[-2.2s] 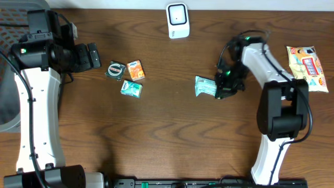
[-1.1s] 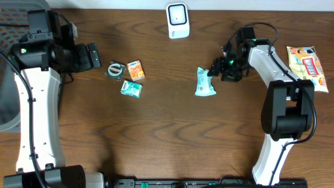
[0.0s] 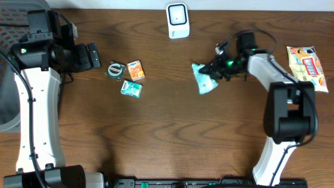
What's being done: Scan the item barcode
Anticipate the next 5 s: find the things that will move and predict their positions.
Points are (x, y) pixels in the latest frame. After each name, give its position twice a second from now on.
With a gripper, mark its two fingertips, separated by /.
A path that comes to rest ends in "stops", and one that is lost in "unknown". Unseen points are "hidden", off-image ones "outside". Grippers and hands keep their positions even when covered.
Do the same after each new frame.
mint green wipes packet: (204, 79) (194, 62) (191, 58) (201, 67) hidden (213, 89) (215, 89) (214, 88) (199, 53) (180, 15) (180, 9)
robot's right gripper: (201, 70)/(201, 70) (196, 43)/(196, 43) (187, 47)/(187, 47) (201, 60)/(201, 60) (217, 77)/(221, 75) (199, 90)/(209, 87) (209, 83)/(224, 79) (212, 92)/(217, 91) (194, 45)/(196, 45) (177, 4)/(179, 4) (180, 14)/(181, 14)

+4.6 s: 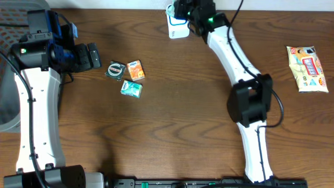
mint green wipes packet: (177, 10) (180, 9) (226, 36) (283, 64) stops
orange tissue pack: (136, 70) (136, 70) (136, 70) (136, 70) (136, 70) (136, 70) (142, 72) (165, 74) (172, 75) (174, 75) (180, 78)
robot's right gripper: (177, 7)/(178, 7) (181, 14)/(182, 14) (254, 38)/(257, 38) (283, 64)/(302, 67) (241, 35)/(263, 38) (141, 54)/(155, 52) (141, 73)/(152, 73) (176, 66)/(186, 65) (163, 82)/(173, 73) (174, 79)/(174, 79) (180, 83)/(180, 83)

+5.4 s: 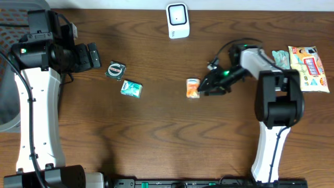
orange tissue pack: (193, 88) (194, 88) (194, 89) (187, 85) (183, 79) (186, 78) (191, 80) (195, 81) hidden hidden hidden
robot's right gripper: (200, 90)/(206, 93) (195, 81)/(206, 84) (196, 88)/(196, 88) (186, 84)/(186, 84) (182, 77)/(182, 77) (191, 70)/(191, 70) (191, 71)/(191, 71) (196, 79)/(196, 79) (196, 13)/(196, 13) (176, 12)/(176, 12) (206, 8)/(206, 8)

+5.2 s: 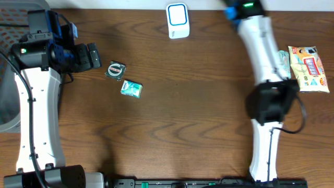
orange tissue pack: hidden (293, 56) (297, 64) stops
teal tissue pack: (131, 89) (131, 89) (131, 89) (131, 89) (132, 89) (144, 93) (163, 95) (166, 90) (169, 84) (183, 70) (192, 60)
robot's right gripper: (250, 13)/(250, 13) (302, 52)/(304, 52) (280, 59)/(307, 59) (187, 41)/(197, 38) (129, 83)/(138, 73) (146, 92)/(149, 91) (157, 90)/(173, 84) (158, 97)/(168, 94) (161, 99)/(161, 99) (197, 59)/(197, 59) (189, 63)/(189, 63)

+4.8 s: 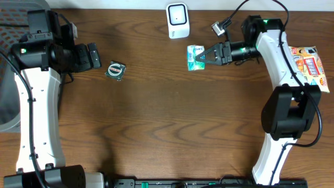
teal tissue pack: (196, 58) (185, 64) (183, 65) (179, 66) hidden hidden hidden hidden (306, 68) (291, 89) (284, 100)
robot's right gripper: (196, 59)/(196, 59) (186, 64)/(186, 64) (185, 63)/(185, 63) (188, 54)/(188, 54) outside (178, 13)/(178, 13) (189, 10)/(189, 10) (297, 49)/(297, 49) (309, 68)/(309, 68) (296, 71)/(304, 74) (278, 87)/(278, 87)

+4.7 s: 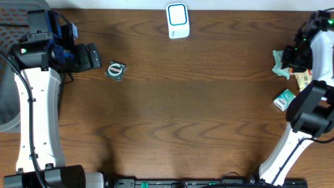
teal tissue pack: (284, 100) (284, 100) (287, 96) (289, 92) stops
robot's left gripper: (70, 65)/(98, 59) (70, 65)/(98, 59) (70, 65)/(98, 59) (70, 65)/(98, 59) (70, 65)/(98, 59) (70, 65)/(98, 59) (70, 65)/(98, 59) (96, 56)/(121, 51) (101, 55)/(128, 55) (97, 55)/(121, 58) (103, 68)/(124, 74)
robot's right gripper: (281, 68)/(289, 70) (279, 96)/(279, 96) (286, 100)/(286, 100) (287, 73)/(289, 74) (189, 30)/(205, 34) (137, 49)/(162, 45) (241, 47)/(267, 53) (255, 48)/(281, 57) stops

